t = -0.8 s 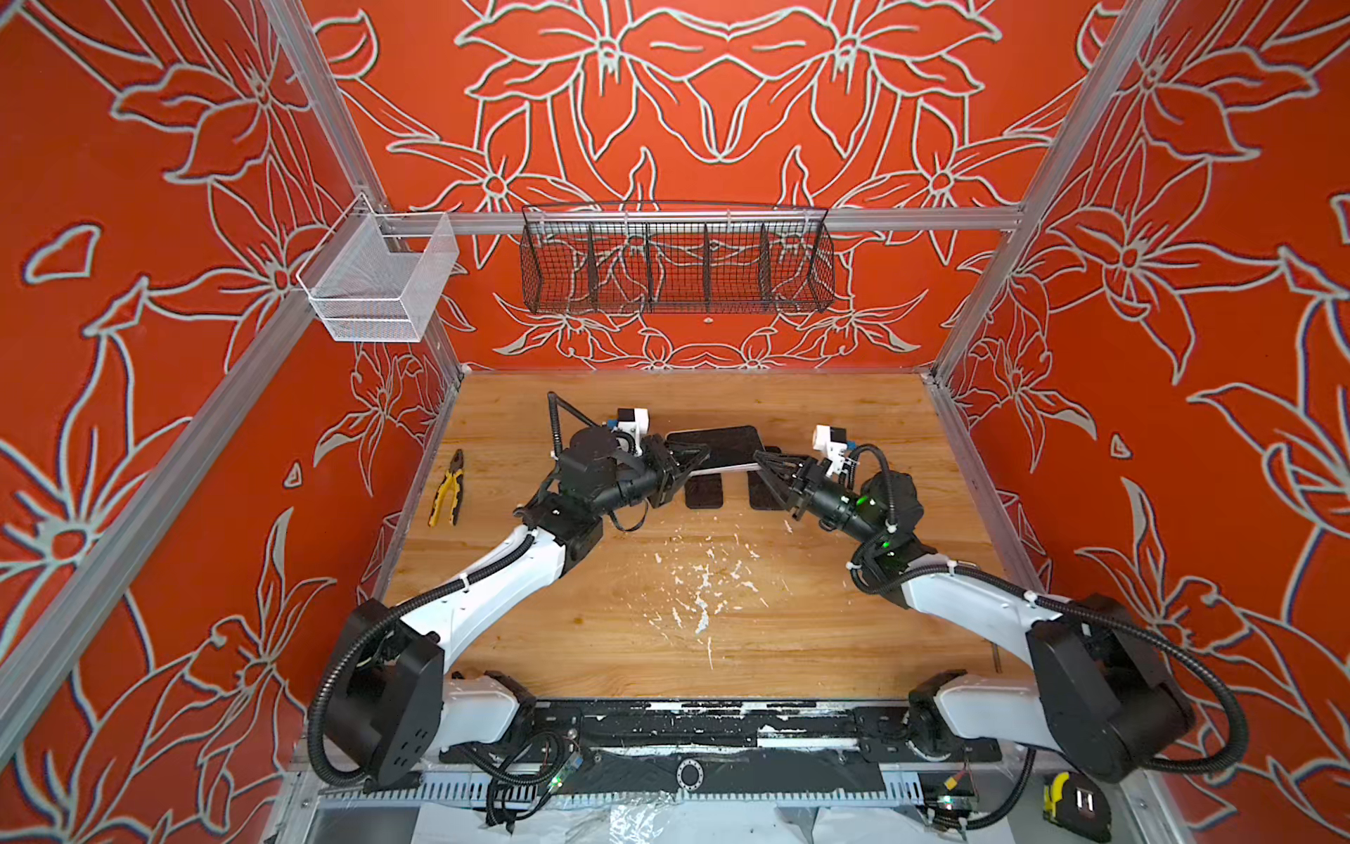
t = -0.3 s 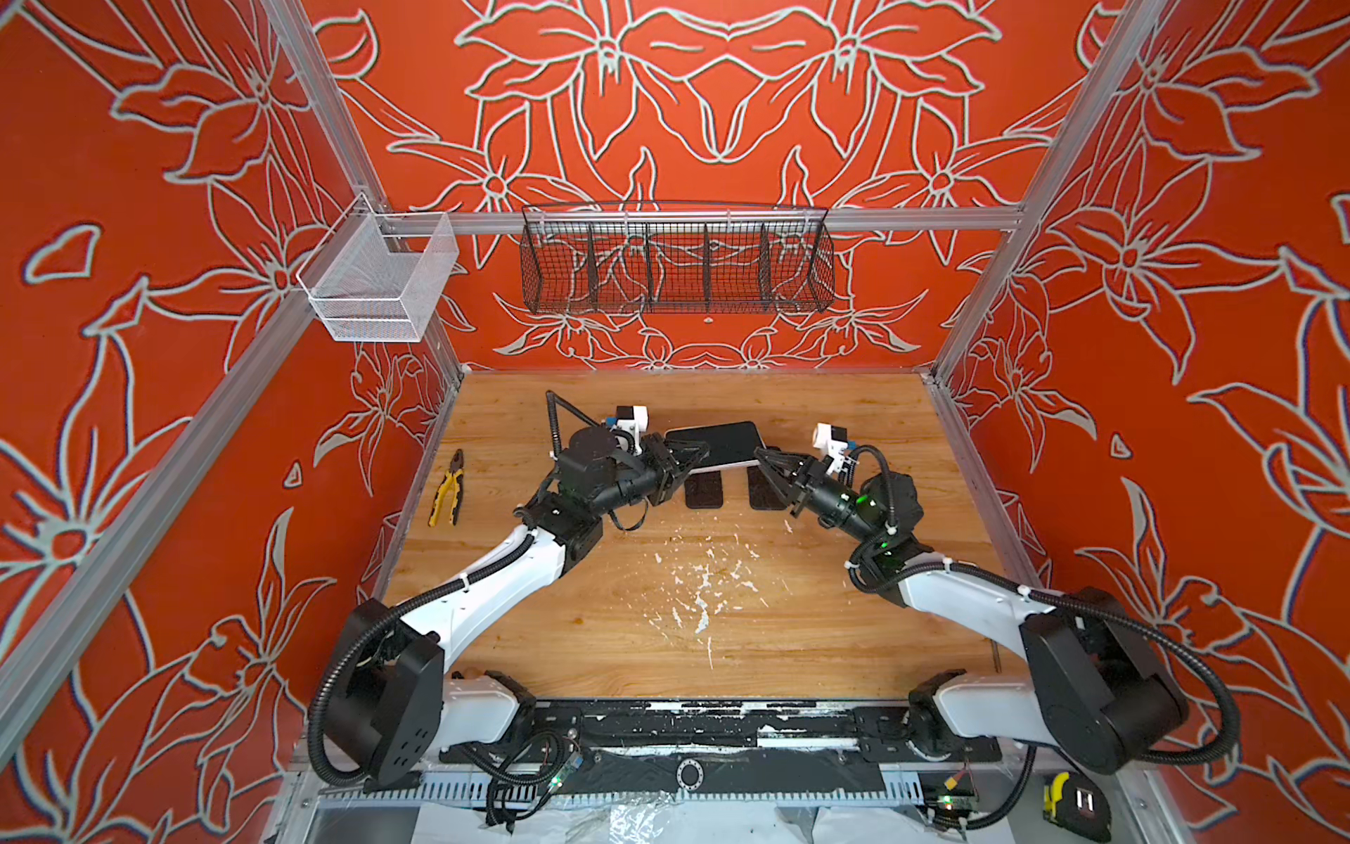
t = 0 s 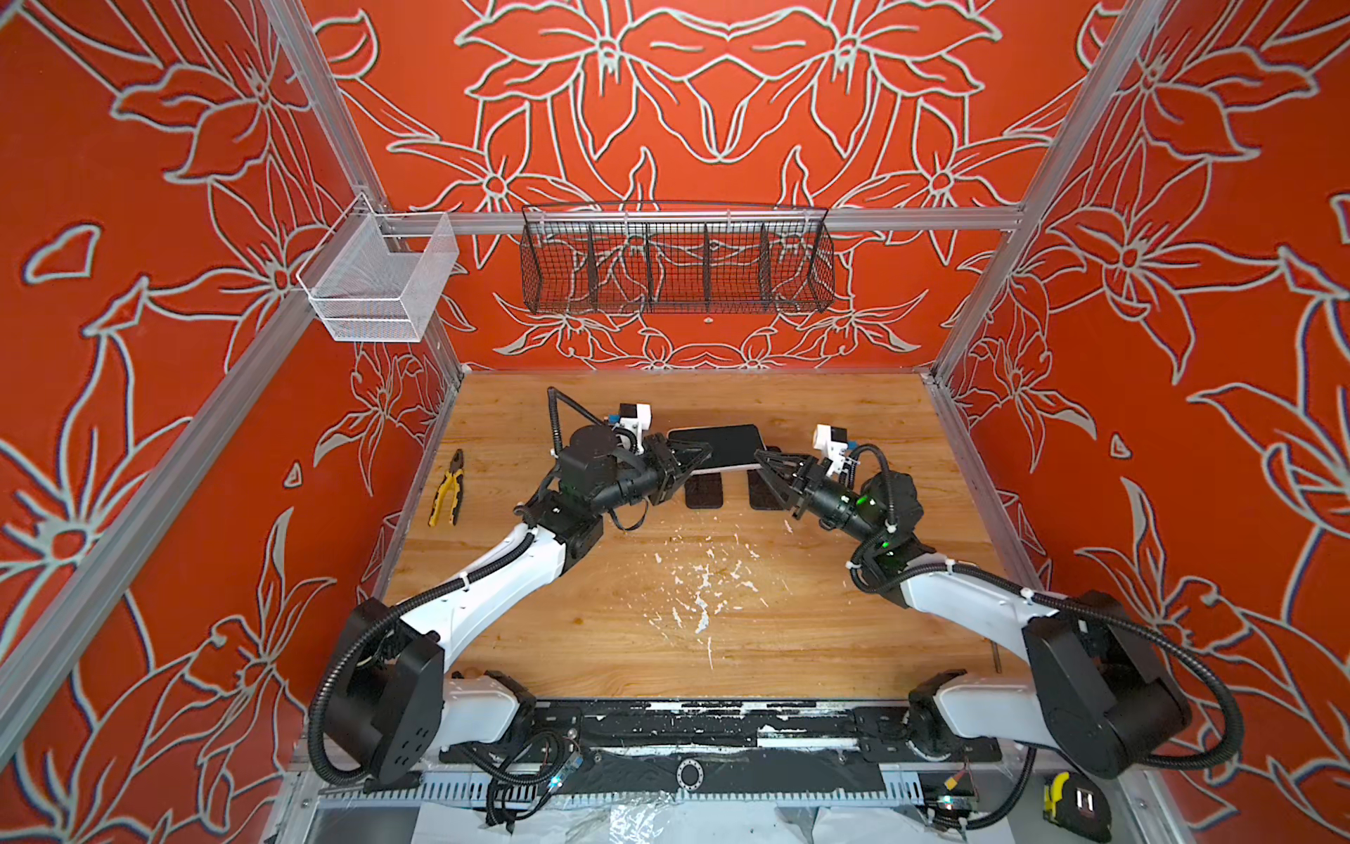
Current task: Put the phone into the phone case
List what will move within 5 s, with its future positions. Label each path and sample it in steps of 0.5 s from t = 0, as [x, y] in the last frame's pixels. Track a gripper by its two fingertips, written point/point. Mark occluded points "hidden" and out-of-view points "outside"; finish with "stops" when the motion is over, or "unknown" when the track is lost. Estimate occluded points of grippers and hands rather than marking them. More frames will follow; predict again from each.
black phone in case: [715, 449] [726, 457] [731, 462] [734, 462] [738, 482] [742, 504] [742, 503] [741, 497] [729, 483] [686, 488] [658, 479]
robot's left gripper: [709, 453]/[710, 450] [719, 461]/[720, 458] [722, 466]/[724, 464] [722, 465]/[724, 463] [732, 467]/[734, 466] [729, 500]/[731, 499] [732, 499]/[734, 499] [729, 491]/[731, 490] [689, 468]/[701, 452] [552, 475]/[588, 445] [521, 514]/[568, 485]
robot's right gripper: [758, 453]/[756, 461] [754, 447]/[752, 456] [764, 443]/[762, 450] [766, 441]/[765, 444] [782, 446]/[784, 450] [780, 481]/[784, 478] [751, 492]/[751, 489] [745, 485]/[744, 484] [736, 473]/[737, 474] [692, 478]/[694, 480] [658, 467]/[661, 469]

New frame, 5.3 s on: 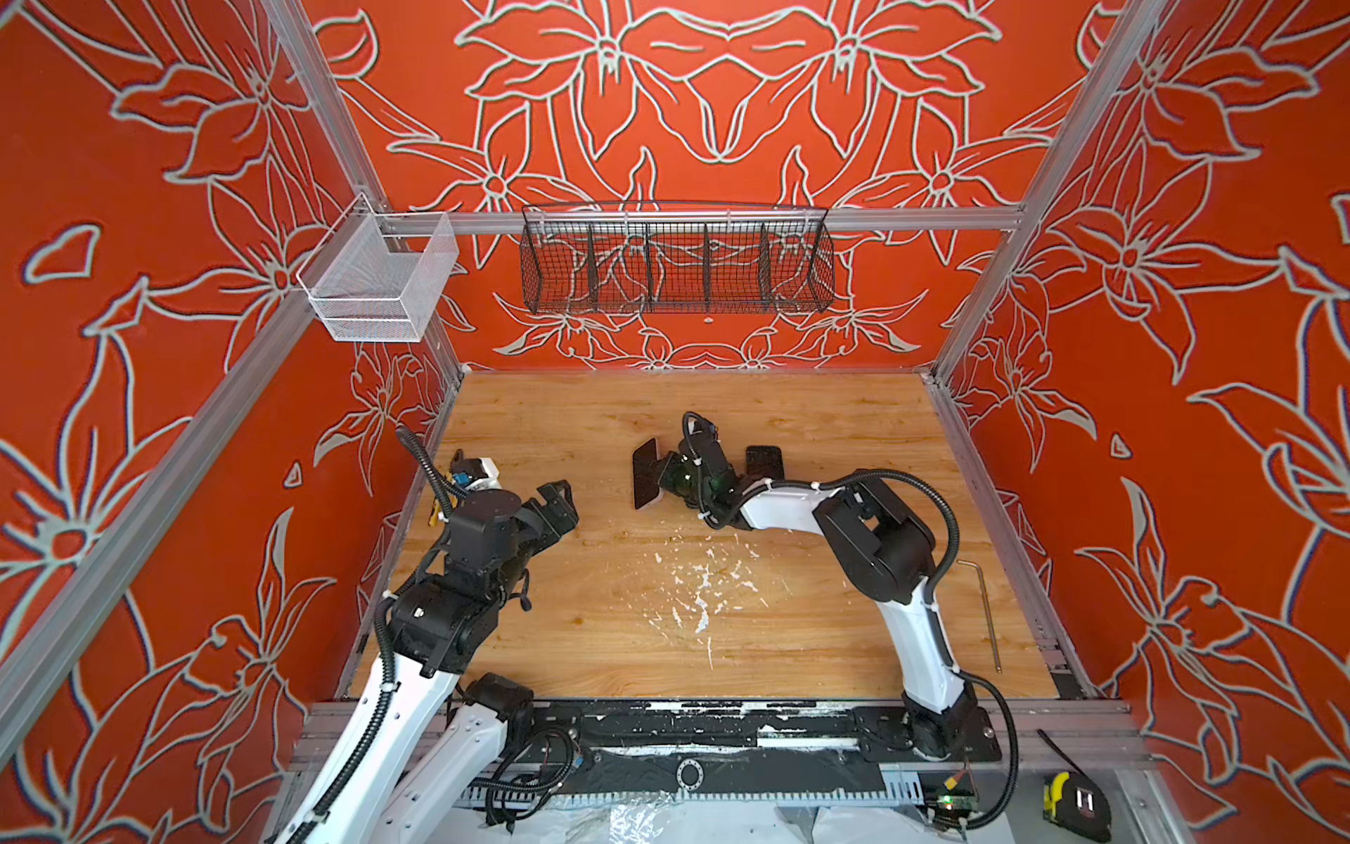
robot's left gripper: [517, 514]/[565, 485] [519, 513]/[568, 485] [518, 514]/[568, 486] [513, 515]/[563, 487] [494, 509]/[550, 484] [486, 482]/[542, 462] [490, 532]/[540, 516] [535, 509]/[581, 509] stops
robot's right gripper: [652, 464]/[656, 466] [649, 464]/[652, 466] [650, 466]/[655, 469] [651, 467]/[666, 475] [714, 381]/[743, 378] [908, 472]/[949, 480] [904, 510]/[942, 521] [857, 501]/[897, 502] [855, 491]/[906, 492] stops

